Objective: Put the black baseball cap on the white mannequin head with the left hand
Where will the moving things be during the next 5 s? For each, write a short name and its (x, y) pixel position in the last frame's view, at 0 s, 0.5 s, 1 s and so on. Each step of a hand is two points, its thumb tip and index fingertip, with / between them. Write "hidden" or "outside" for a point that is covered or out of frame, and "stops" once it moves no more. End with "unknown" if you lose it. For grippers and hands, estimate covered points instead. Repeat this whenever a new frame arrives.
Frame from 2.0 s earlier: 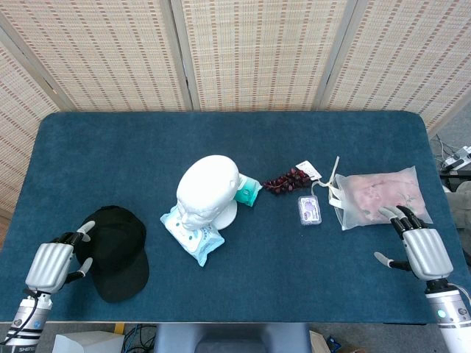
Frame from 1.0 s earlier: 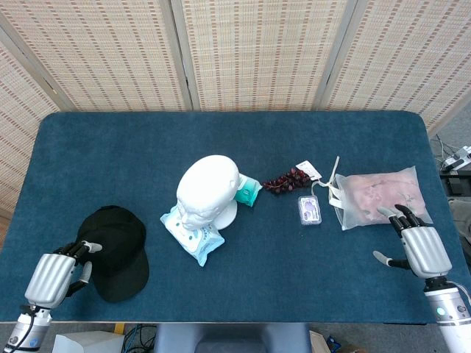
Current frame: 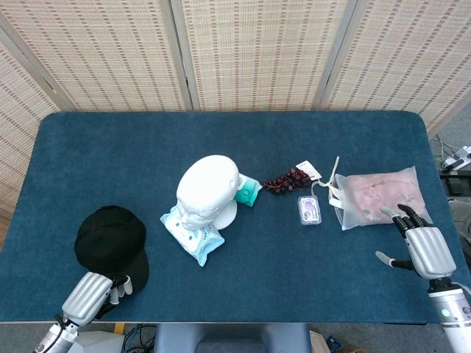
black baseball cap: (113, 252) (112, 251) (99, 235) (92, 227) (90, 223) (90, 223) (90, 223) (90, 223) (90, 223) (89, 222) (87, 219)
left robot hand: (116, 293)/(130, 292) (113, 280)/(126, 279) (102, 265)/(113, 261) (96, 254)/(105, 250) (91, 254)/(100, 248) (104, 268)/(102, 253) (110, 271)/(108, 255) (111, 270)/(109, 254) (109, 268)/(107, 253) (106, 265)/(103, 251) (102, 261)/(98, 245)

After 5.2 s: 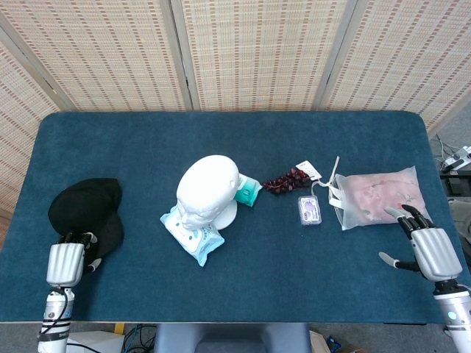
black baseball cap: (86, 217) (83, 210) (80, 205) (79, 204) (78, 204) (79, 200) (81, 193) (84, 176) (90, 156) (110, 143) (143, 145)
left robot hand: (100, 259)/(96, 241) (93, 249)/(88, 230) (82, 239)/(79, 229) (78, 240)/(74, 232) (77, 239)/(72, 232) (78, 234)/(73, 228) (77, 228)/(72, 223) (78, 215)/(73, 209) (83, 197)/(79, 190) (101, 188)/(97, 179) (129, 193)/(126, 183)

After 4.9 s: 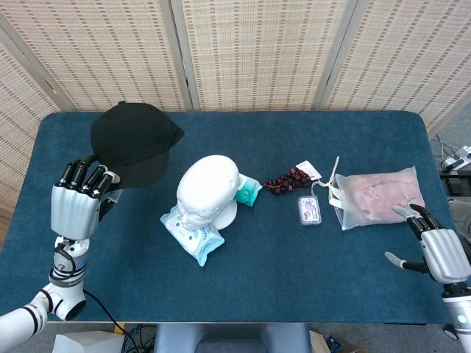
black baseball cap: (134, 143) (177, 154) (200, 167) (208, 178) (210, 187) (205, 191) (206, 198) stops
left robot hand: (121, 190)/(119, 181) (159, 201)/(158, 192) (181, 215)/(183, 205) (190, 226)/(194, 216) (194, 235)/(199, 223) (185, 242)/(190, 230) (180, 245)/(184, 232) (177, 245)/(185, 222) (178, 244)/(186, 218) (178, 246)/(183, 216) (162, 247)/(165, 210)

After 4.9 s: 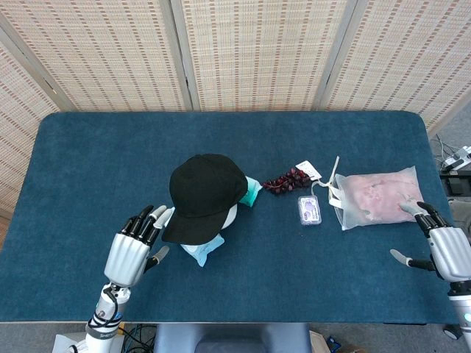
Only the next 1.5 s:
left robot hand: (168, 247)/(172, 210) (137, 246)/(135, 207) (96, 240)/(86, 198) (78, 239)/(75, 239)

